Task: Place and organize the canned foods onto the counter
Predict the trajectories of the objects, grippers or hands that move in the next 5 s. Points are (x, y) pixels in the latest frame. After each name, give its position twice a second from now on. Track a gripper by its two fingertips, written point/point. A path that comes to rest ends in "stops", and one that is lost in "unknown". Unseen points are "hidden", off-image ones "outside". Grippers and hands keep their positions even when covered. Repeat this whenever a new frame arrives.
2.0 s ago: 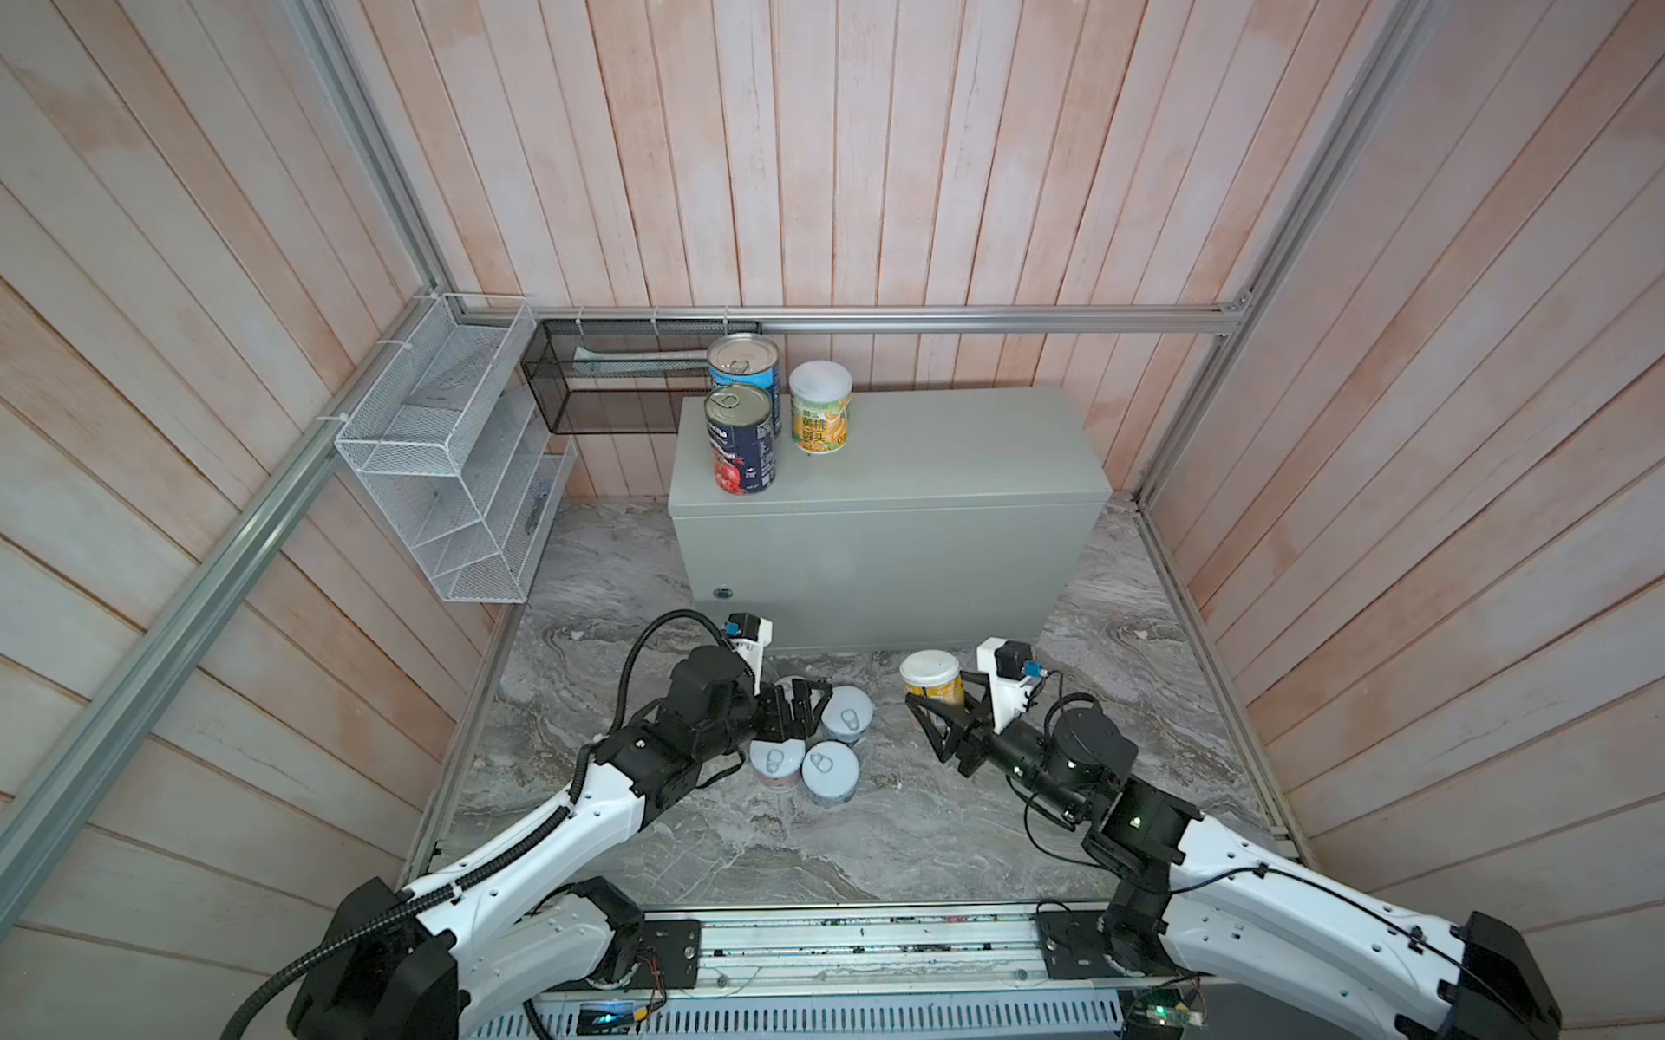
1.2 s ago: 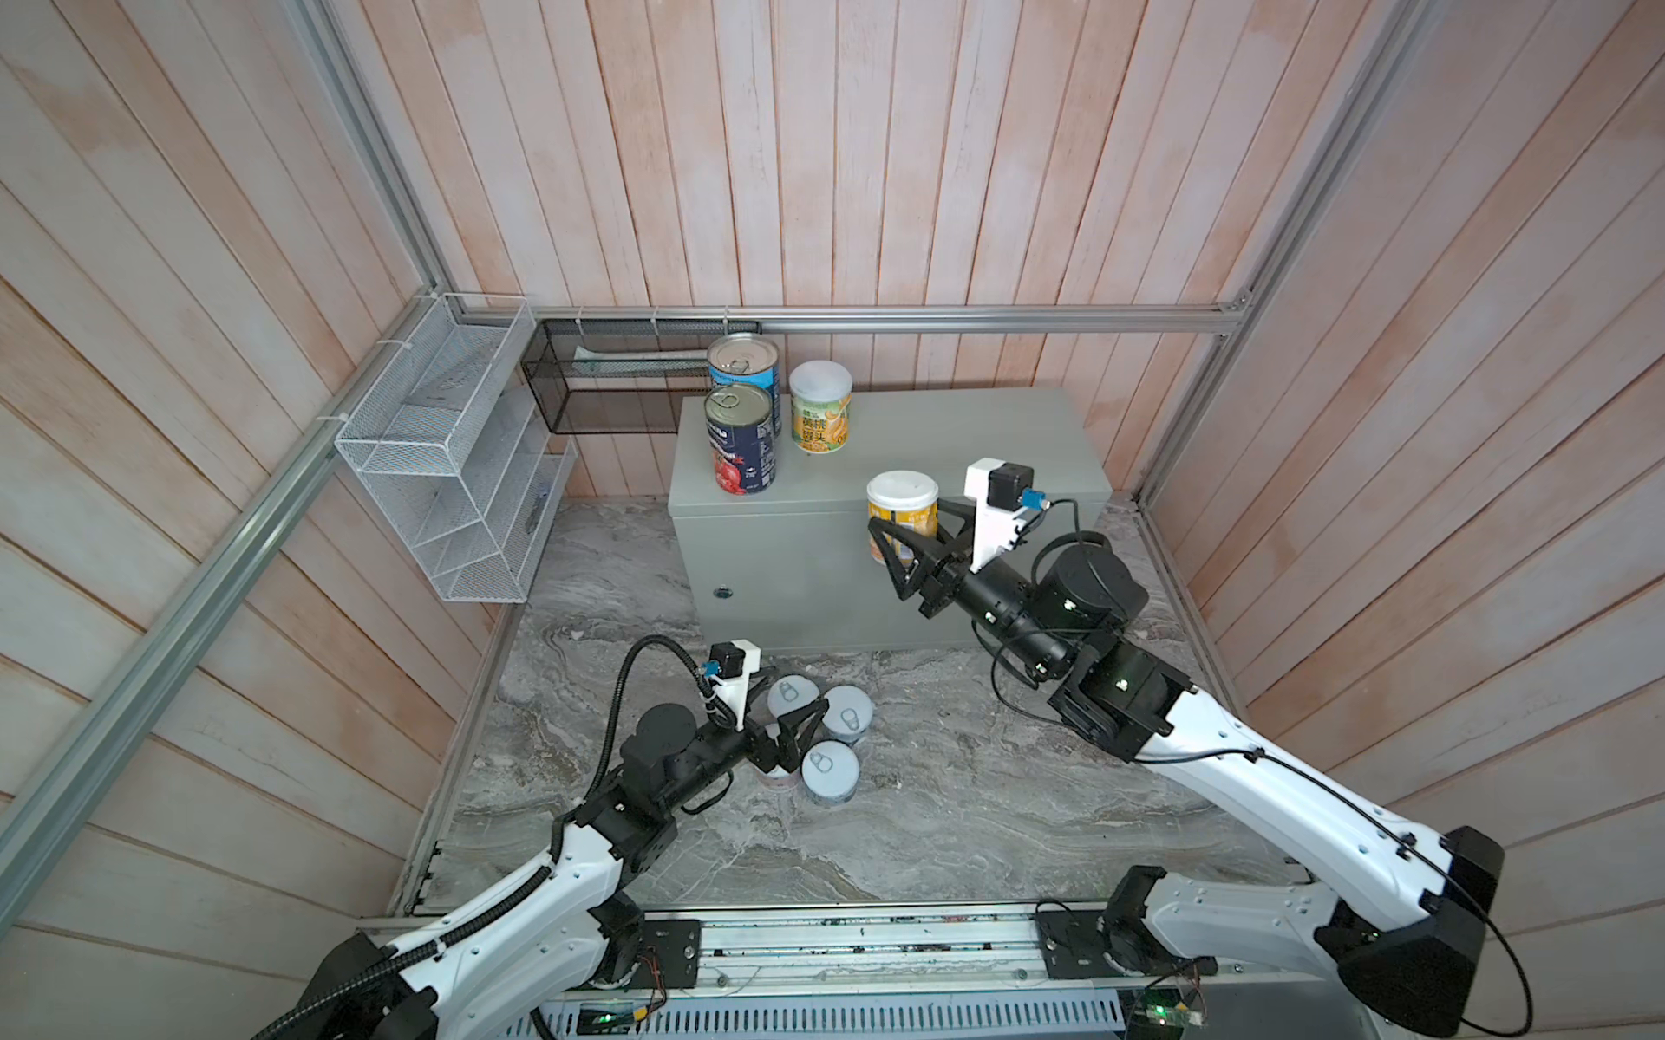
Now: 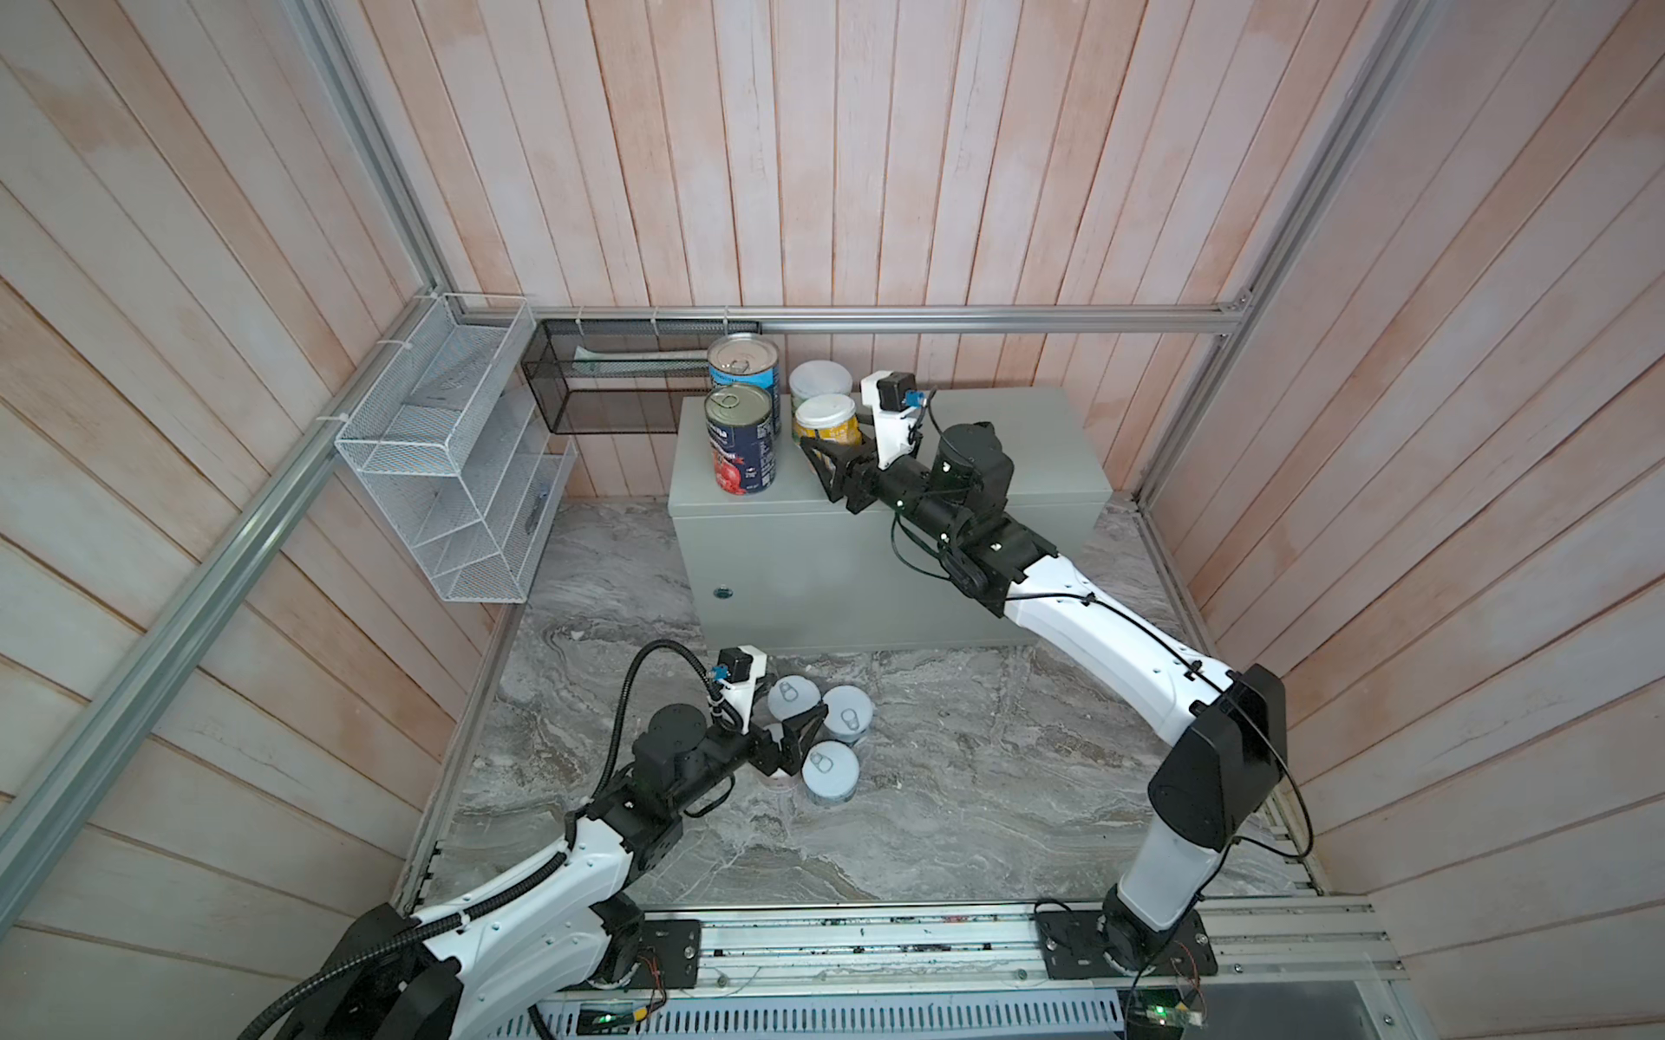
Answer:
robot's left gripper: (775, 677)/(825, 708) (776, 680)/(827, 711) (778, 682)/(829, 712) (779, 679)/(830, 709) (781, 678)/(832, 707) (780, 679)/(832, 706) (787, 674)/(842, 702) (784, 686)/(843, 703) (807, 702)/(864, 714) (831, 707)/(890, 715) (824, 715)/(886, 719)
robot's right gripper: (799, 441)/(838, 418) (794, 444)/(833, 421) (787, 440)/(829, 416) (795, 455)/(852, 424) (849, 478)/(912, 448) (914, 581)/(974, 557) (947, 654)/(1004, 635) (949, 675)/(1005, 654) (965, 681)/(1019, 665) (977, 689)/(1035, 663) (979, 695)/(1038, 671)

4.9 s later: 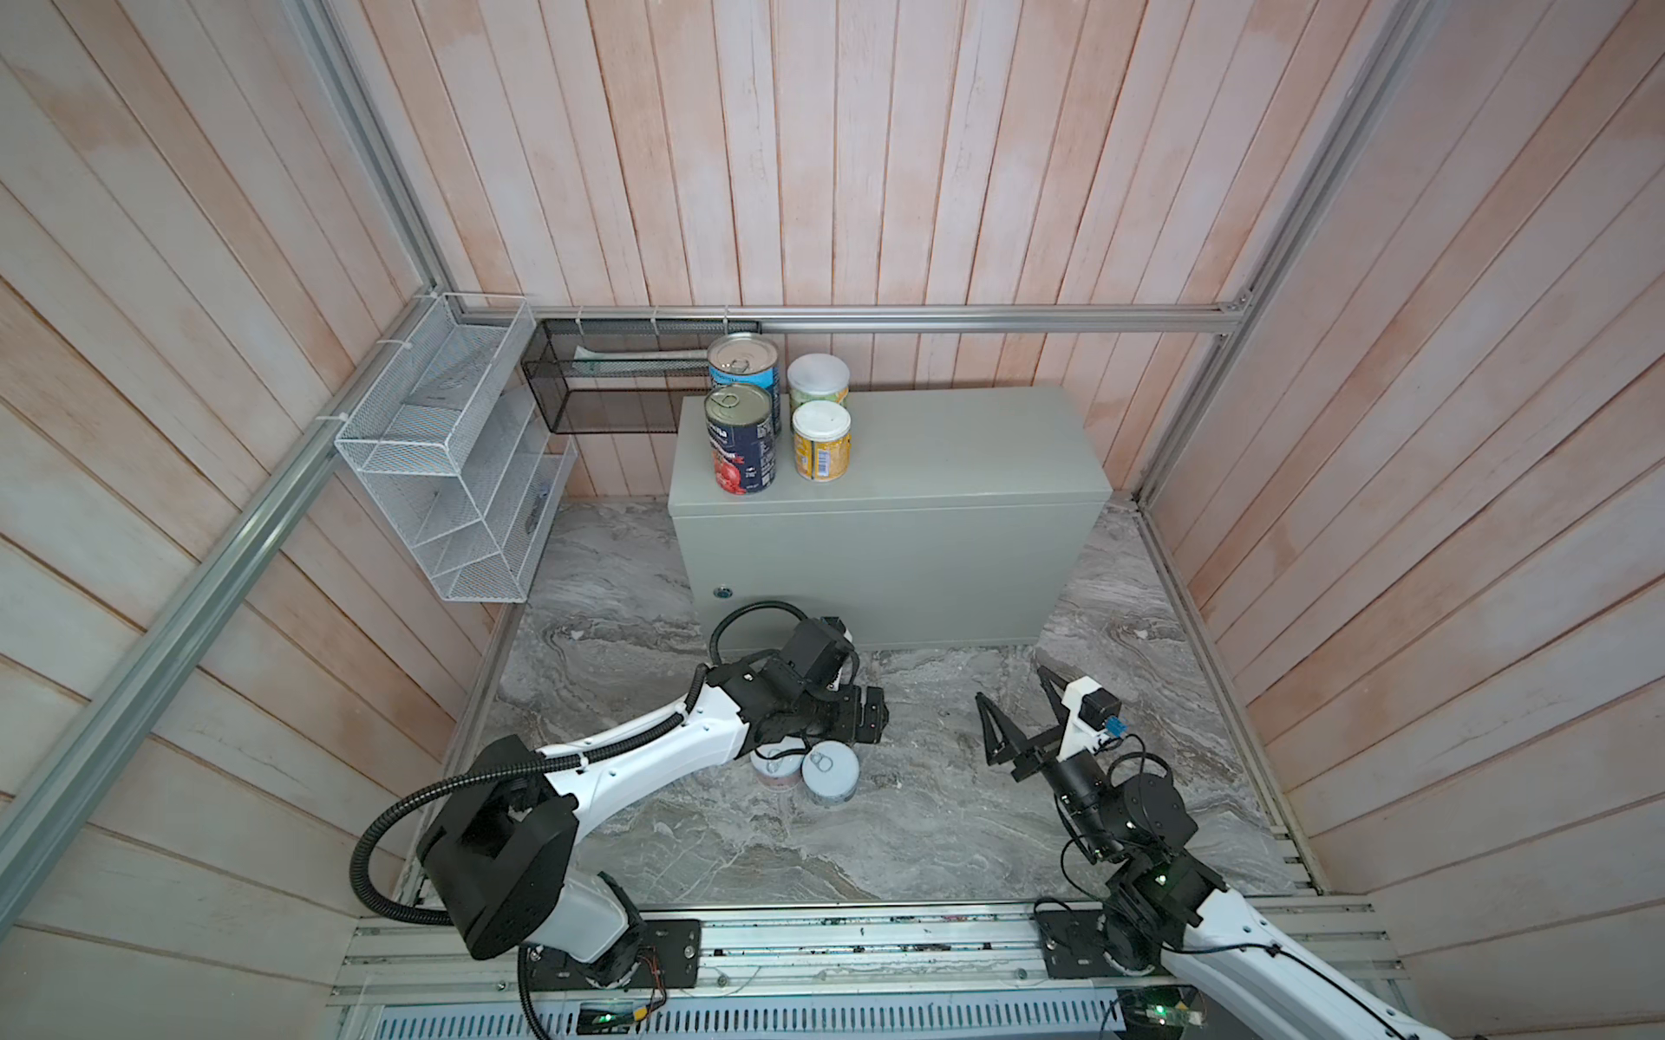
robot's left gripper: (824, 714)/(886, 719) (822, 720)/(885, 722) (827, 711)/(891, 718) (830, 702)/(889, 712) (833, 700)/(886, 712) (847, 693)/(894, 707) (848, 690)/(898, 707) (847, 696)/(892, 713) (848, 686)/(895, 703) (833, 669)/(883, 681) (790, 687)/(839, 692)
robot's right gripper: (980, 694)/(1039, 670) (976, 697)/(1034, 673) (973, 699)/(1031, 675) (973, 699)/(1031, 676) (975, 697)/(1034, 675) (977, 695)/(1037, 675) (978, 695)/(1037, 676) (979, 694)/(1039, 676) (975, 697)/(1033, 677) (958, 697)/(1011, 671) (907, 701)/(953, 669)

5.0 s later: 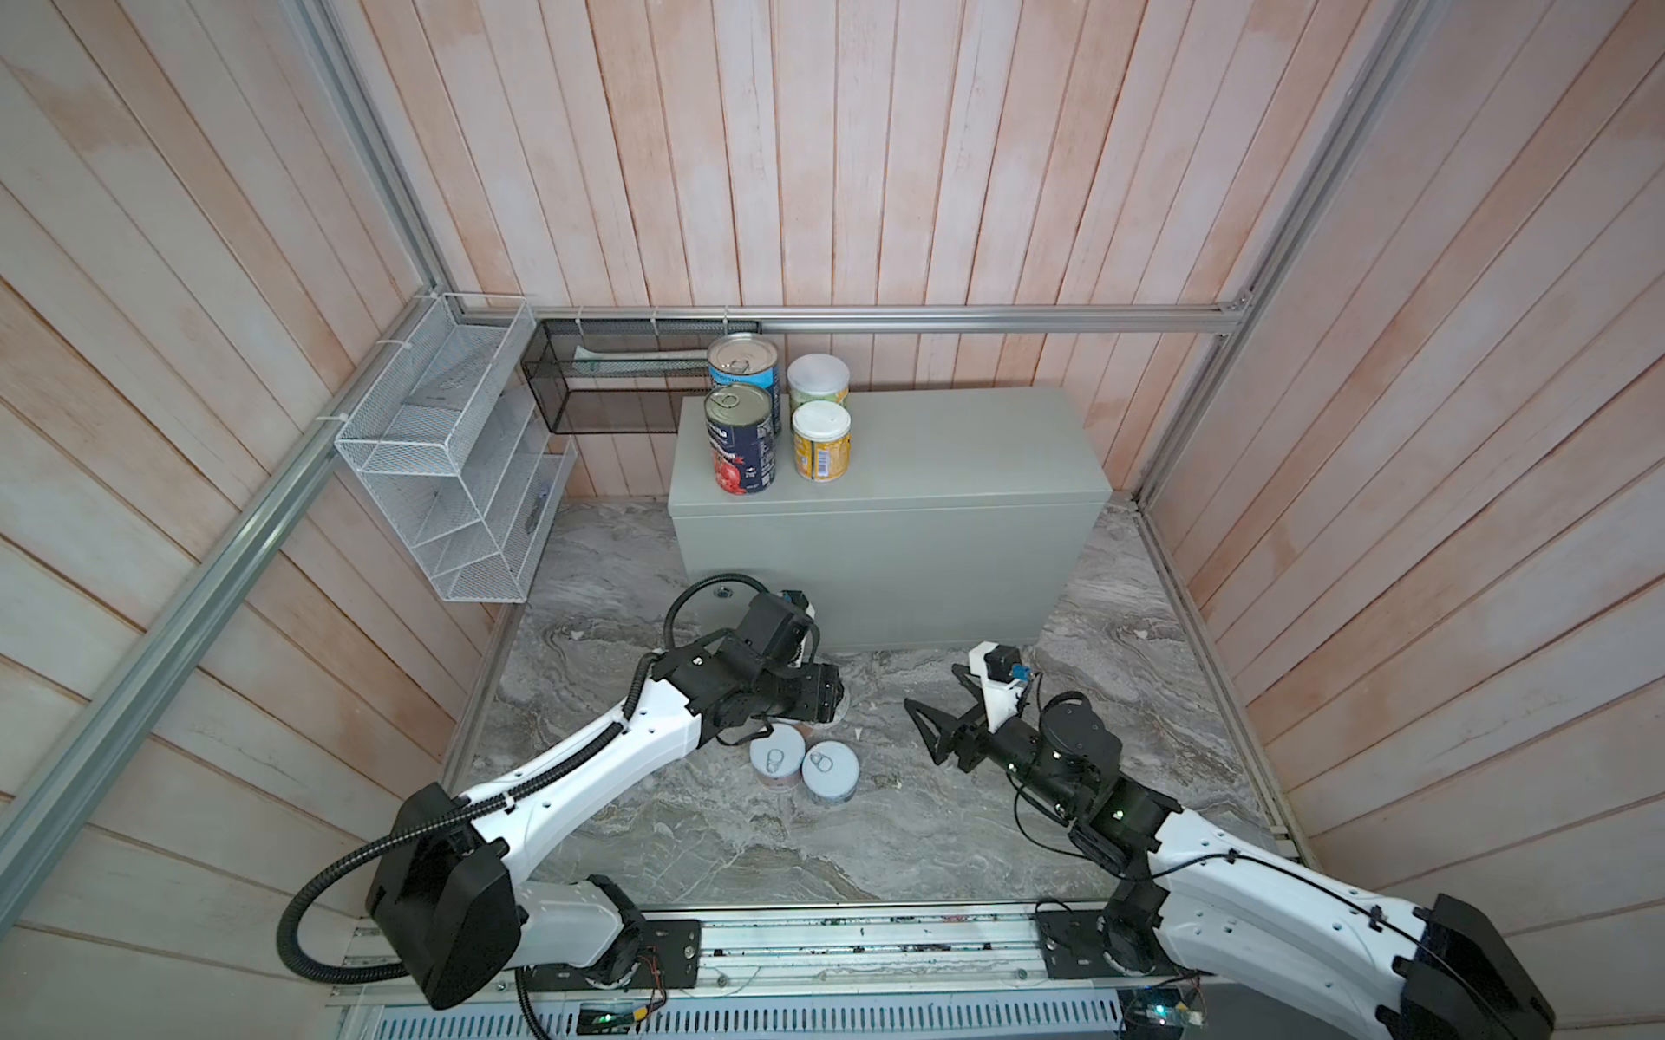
pale blue pull-tab can: (820, 699) (822, 702) (825, 705) (827, 707) (827, 706) (828, 705) (836, 699) (851, 686) (879, 662) (923, 558) (917, 467)
robot's left gripper: (790, 687)/(839, 692) (773, 692)/(818, 693) (793, 701)/(835, 702) (800, 702)/(841, 703) (803, 703)/(844, 704) (805, 704)/(845, 703) (802, 698)/(855, 695) (795, 695)/(849, 692) (761, 690)/(817, 692) stops
robot's right gripper: (907, 701)/(953, 669) (849, 734)/(886, 685) (827, 745)/(858, 689) (808, 735)/(839, 678) (798, 725)/(826, 674) (793, 722)/(817, 677) (802, 712)/(829, 670) (813, 701)/(844, 663) (847, 683)/(883, 646) (895, 558)/(944, 523) (877, 456)/(927, 429)

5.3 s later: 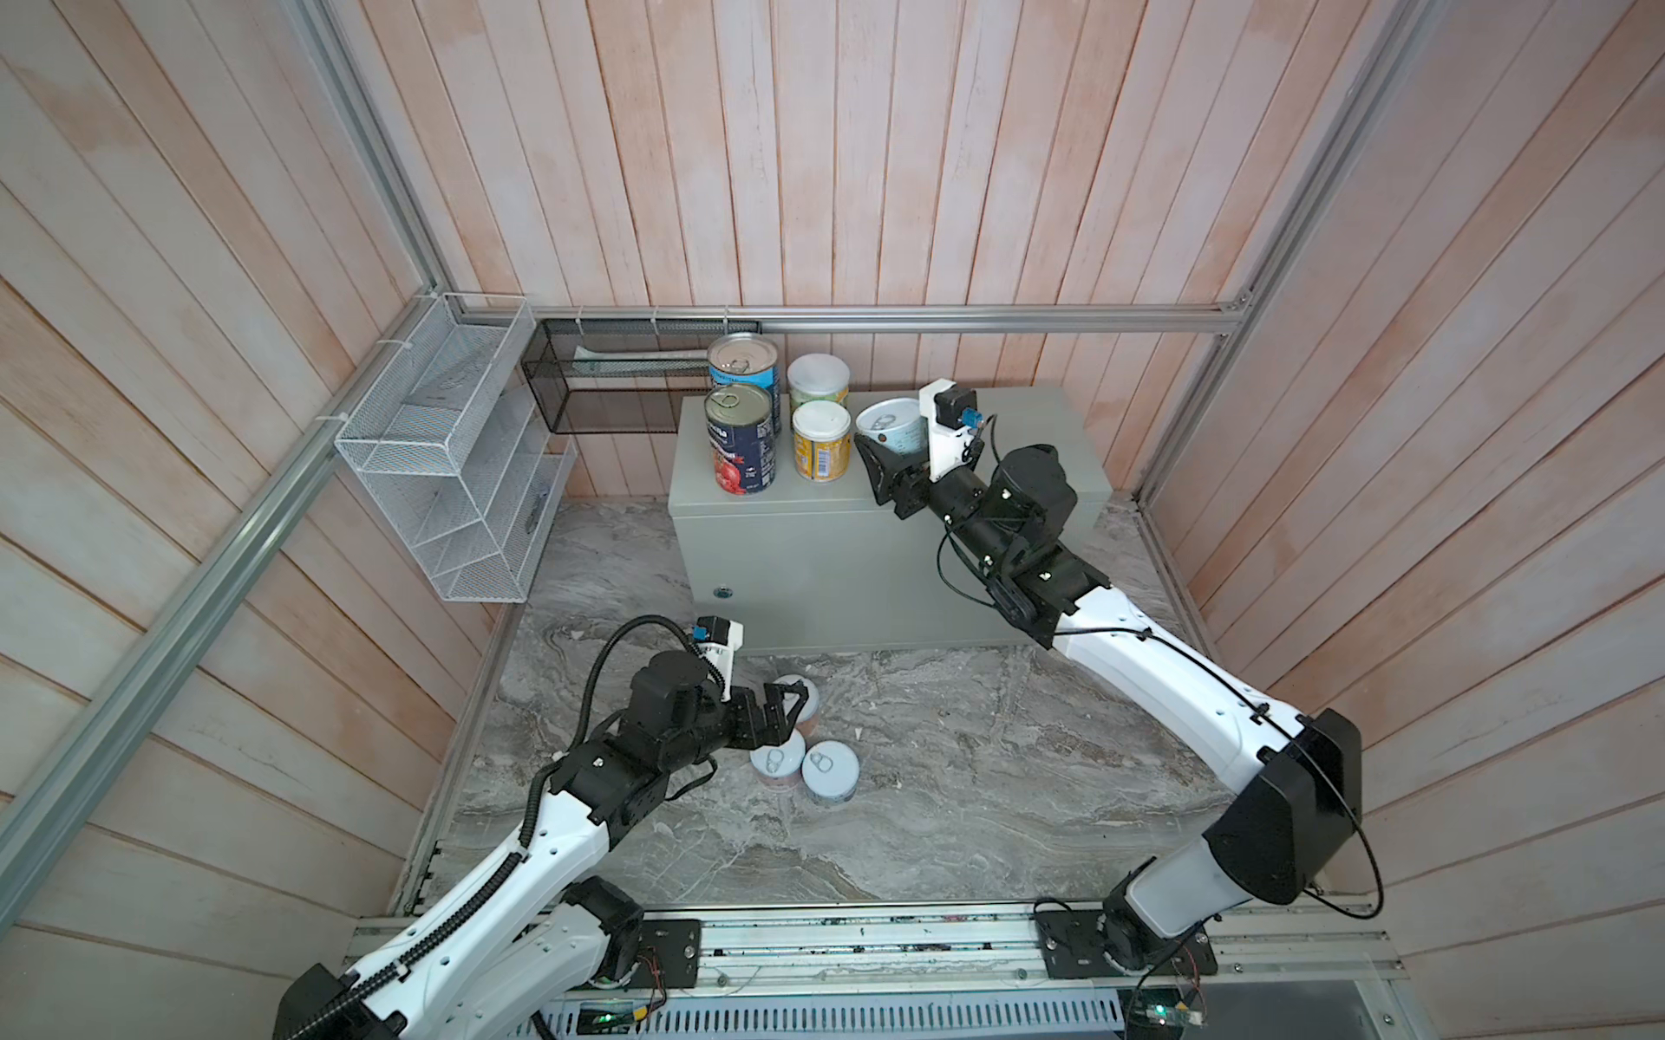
pale blue pull-tab can: (892, 437) (884, 421) (877, 404) (893, 401) stops
robot's left gripper: (751, 692)/(806, 694) (746, 693)/(802, 694) (742, 696)/(799, 697) (745, 700)/(802, 700) (748, 702)/(804, 703) (758, 718)/(816, 729) (776, 746)/(835, 764) (774, 779)/(836, 792) (795, 794)/(860, 805) (805, 779)/(870, 781) (805, 746)/(870, 748)
robot's right gripper: (856, 436)/(905, 409) (850, 416)/(898, 392) (842, 392)/(891, 373) (851, 384)/(916, 364) (929, 385)/(1003, 366) (1001, 550)/(1069, 534) (989, 620)/(1043, 610) (967, 629)/(1019, 621) (979, 640)/(1038, 635) stops

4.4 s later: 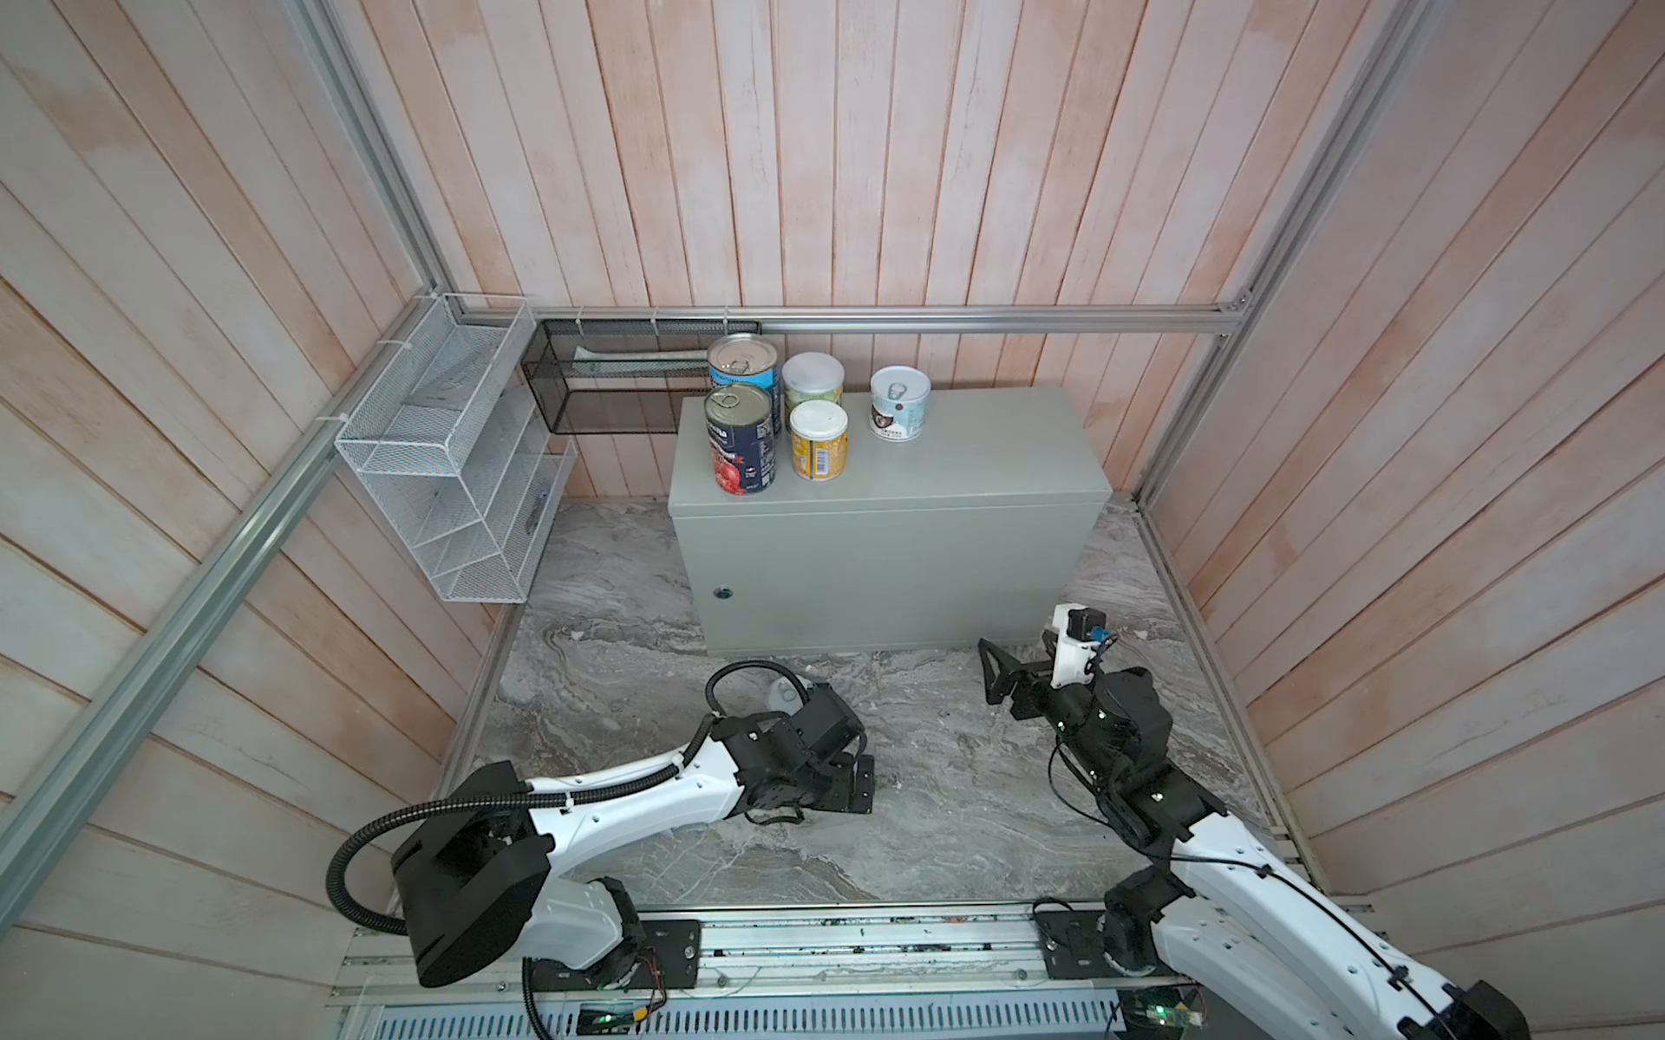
pale blue pull-tab can: hidden hidden (830, 772) (830, 772) (830, 772) (830, 772) hidden (838, 775) (840, 761) (847, 741) (859, 726)
robot's left gripper: (805, 784)/(872, 789) (802, 750)/(868, 751) (817, 736)/(877, 744) (820, 734)/(876, 745) (810, 749)/(865, 763) (810, 755)/(862, 772) (802, 763)/(855, 783) (805, 768)/(852, 786) (815, 736)/(863, 746) (822, 729)/(869, 736) (833, 708)/(878, 711)
robot's right gripper: (982, 642)/(1043, 635) (979, 645)/(1039, 638) (977, 648)/(1036, 641) (977, 650)/(1035, 643) (974, 652)/(1033, 646) (971, 653)/(1029, 648) (967, 656)/(1024, 651) (961, 659)/(1017, 652) (944, 675)/(991, 652) (912, 717)/(951, 670) (893, 753)/(920, 689)

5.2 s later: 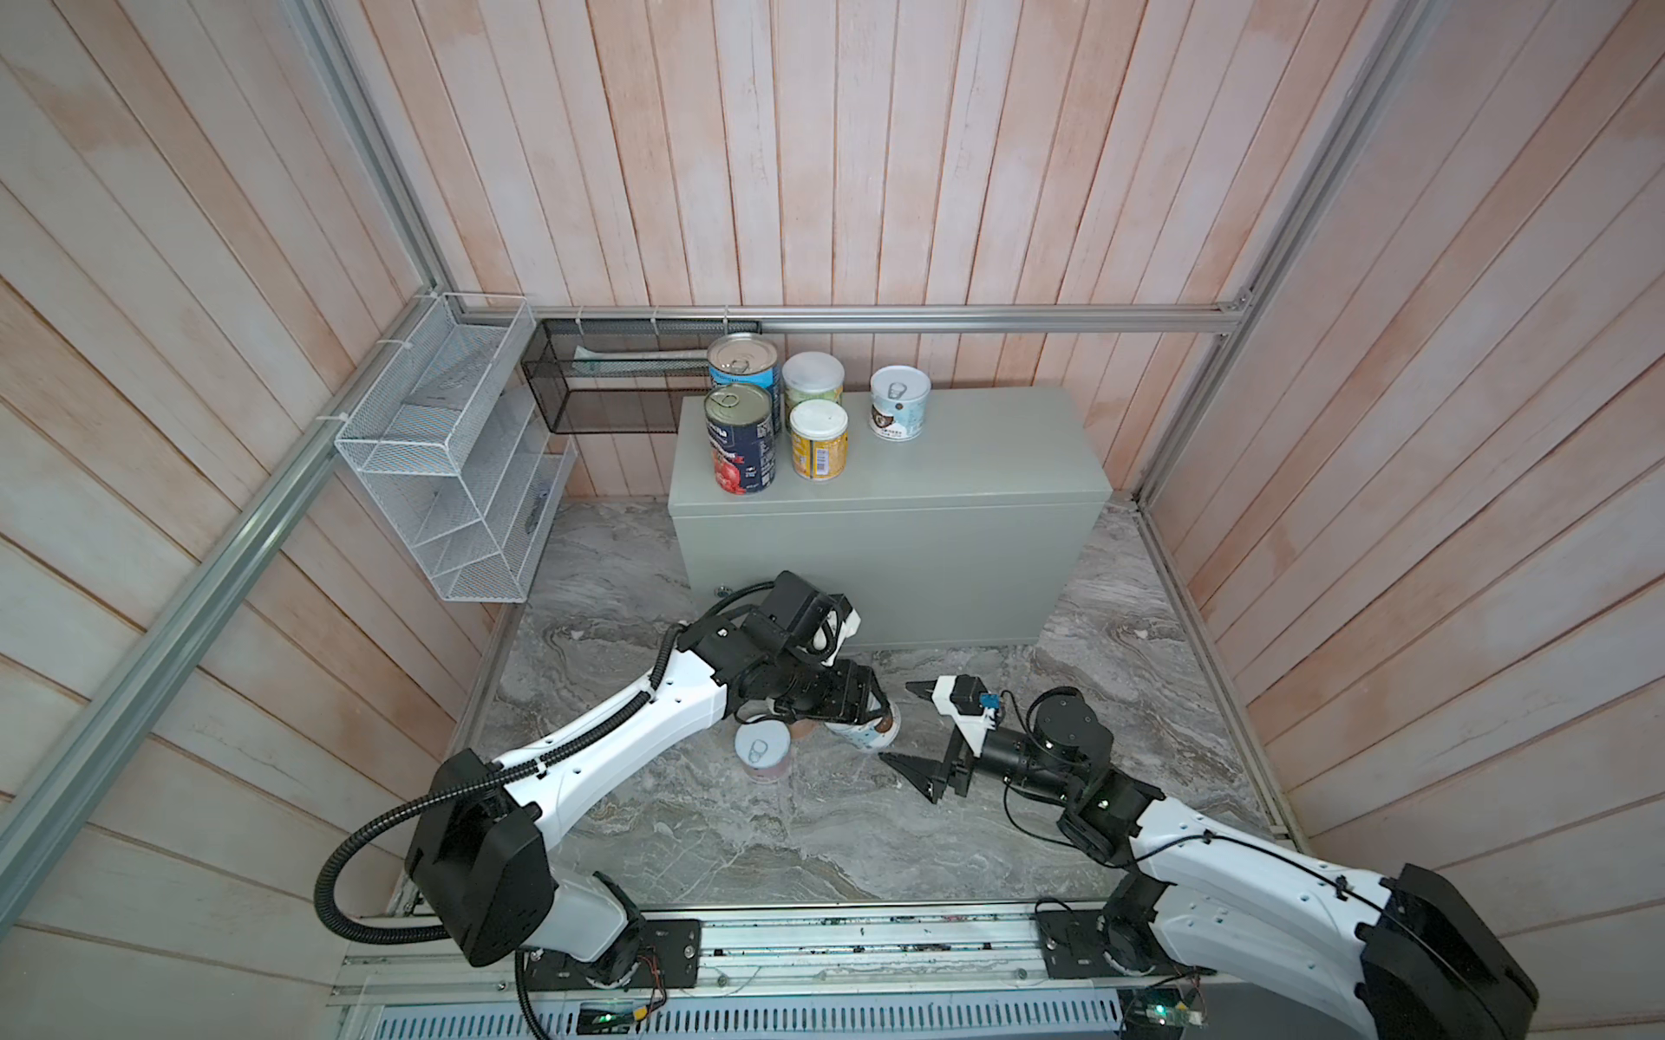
pale blue pull-tab can: (866, 720) (869, 720) (861, 715) (861, 716) (862, 718) (867, 717) (881, 714) (893, 705) (912, 681) (939, 649) (957, 619)
robot's left gripper: (841, 707)/(885, 710) (849, 711)/(892, 714) (843, 714)/(887, 717) (849, 718)/(890, 720) (850, 719)/(891, 720) (852, 718)/(892, 719) (853, 709)/(907, 708) (850, 706)/(905, 705) (815, 678)/(871, 679) (787, 658)/(847, 662) (785, 645)/(844, 658)
robot's right gripper: (881, 754)/(906, 689) (856, 750)/(876, 688) (848, 743)/(866, 691) (845, 746)/(864, 692) (845, 743)/(862, 693) (845, 741)/(864, 692) (854, 726)/(879, 682) (860, 714)/(889, 672) (885, 685)/(923, 652) (916, 673)/(957, 643) (927, 594)/(971, 563)

